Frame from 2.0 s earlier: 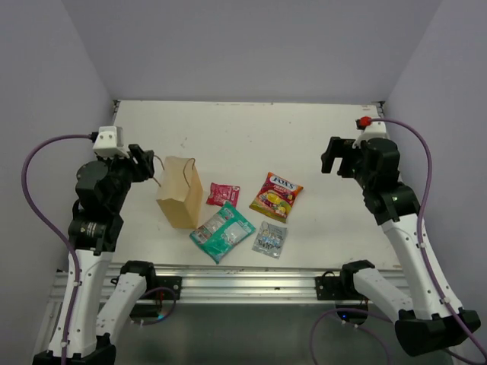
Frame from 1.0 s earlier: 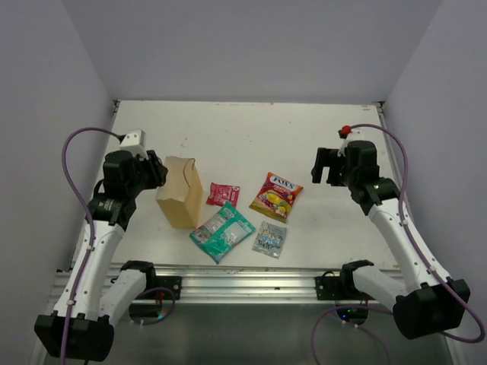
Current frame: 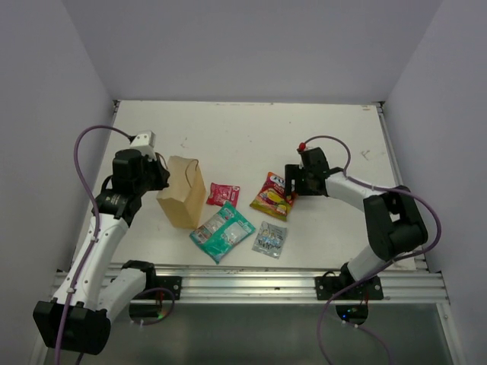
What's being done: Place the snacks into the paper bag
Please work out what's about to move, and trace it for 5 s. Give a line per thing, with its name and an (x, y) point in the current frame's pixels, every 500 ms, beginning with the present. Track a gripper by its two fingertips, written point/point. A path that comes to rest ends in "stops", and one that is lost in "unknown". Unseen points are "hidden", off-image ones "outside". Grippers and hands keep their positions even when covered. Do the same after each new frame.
orange Fox's candy bag: (275, 196) (274, 196) (279, 180) (257, 145) (183, 125) (175, 146) hidden hidden (184, 166) hidden (184, 189)
robot's right gripper: (285, 192)/(305, 192) (288, 189)/(289, 189) (290, 184)/(290, 184) (278, 132)/(279, 131) (187, 116)/(187, 116) (173, 143)/(173, 143) (176, 156)/(177, 156) (167, 151)/(167, 151) (171, 170)/(182, 164) (177, 188)/(201, 171) (211, 220)/(234, 204)

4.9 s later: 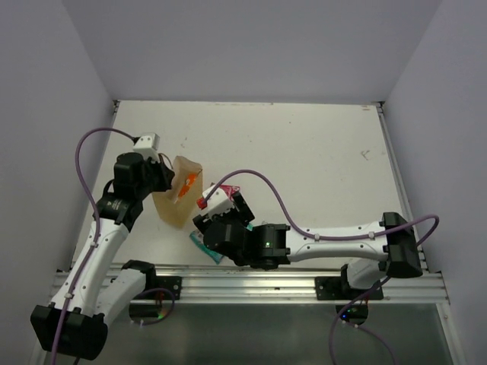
teal snack pouch: (222, 232) (222, 232) (222, 232) (223, 233) (208, 178) (177, 137) (170, 142) (161, 137) (158, 134) (160, 135) (181, 149)
robot's left gripper: (173, 172)/(173, 172) (167, 173)/(167, 173) (162, 177)/(162, 177) (163, 177)/(163, 177) (163, 177)/(163, 177) (163, 177)/(163, 177) (164, 178)/(164, 178) stops
robot's right gripper: (210, 216)/(233, 201) (221, 222)/(243, 210) (215, 230)/(234, 220) (223, 223)/(223, 223) (214, 157)/(214, 157) (174, 133)/(174, 133) (167, 138)/(167, 138) (158, 134)/(158, 134) (155, 131)/(155, 131) (152, 130)/(153, 130) (179, 146)/(180, 146)

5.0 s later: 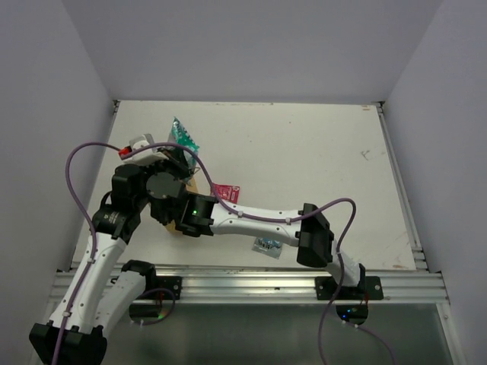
teal snack pouch: (181, 148) (183, 157) (178, 156) (183, 158) (184, 174) (183, 179) (185, 188) (177, 190) stops
robot's right gripper: (179, 145)/(179, 145) (178, 151)/(178, 151) (171, 148)/(172, 148) (178, 153)/(178, 153) (181, 172)/(181, 172) (176, 175)/(176, 175) (166, 177)/(179, 173) (164, 180)/(189, 164) (201, 186)/(225, 174) (201, 200)/(223, 190) (215, 194)/(230, 189)

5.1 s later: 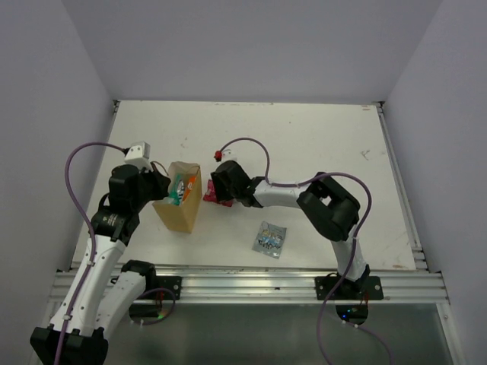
small red snack packet: (219, 193) (216, 195) (215, 196) (215, 196) (214, 191) (211, 171) (175, 146) (174, 175) (176, 186) stops
robot's right gripper: (217, 193)/(228, 189) (222, 192)/(223, 191) (213, 197)/(228, 190) (204, 198)/(224, 187) (213, 192)/(214, 192) (208, 149)/(209, 148) (169, 154)/(170, 154) (172, 172)/(174, 171) (168, 174)/(191, 155) (247, 218)/(270, 207) (257, 234)/(282, 227)

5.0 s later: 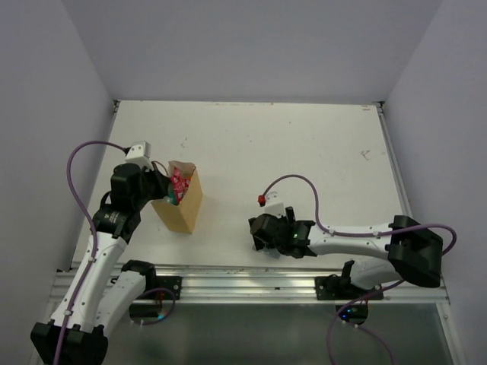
small red snack packet: (179, 186) (179, 186) (179, 186) (179, 186) (179, 188) (179, 189) hidden hidden (181, 193) stops
silver and blue snack packet: (270, 240) (261, 236) (239, 204) (214, 157) hidden hidden hidden hidden (181, 179) stops
robot's right gripper: (258, 236)/(283, 228) (256, 236)/(271, 232) (258, 225)/(259, 224) (188, 139)/(189, 138) (181, 170)/(182, 169) (184, 177)/(185, 176) (185, 188)/(186, 187) (180, 183)/(199, 166) (187, 175)/(211, 160) (186, 185)/(205, 173) (196, 183)/(197, 183)

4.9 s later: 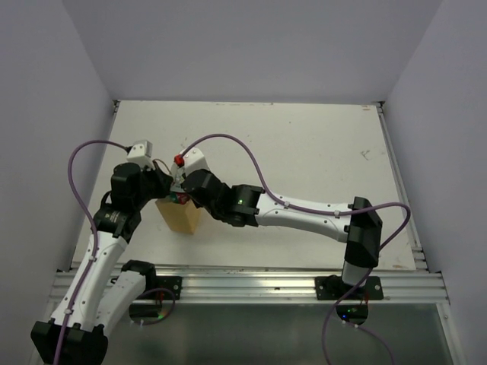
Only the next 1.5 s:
brown paper bag: (180, 198) (205, 194) (236, 195) (240, 199)
teal snack pouch: (174, 198) (198, 193) (228, 194) (234, 199)
small red snack packet: (182, 195) (201, 187) (234, 189) (242, 195)
silver and blue snack packet: (180, 180) (196, 173) (232, 179) (242, 187)
robot's left gripper: (172, 177)/(172, 177) (182, 175)/(182, 175) (217, 178)/(217, 178) (227, 182)/(227, 182)
robot's right gripper: (195, 184)/(196, 184) (218, 170)/(218, 170) (253, 170)/(253, 170) (259, 177)/(271, 173)

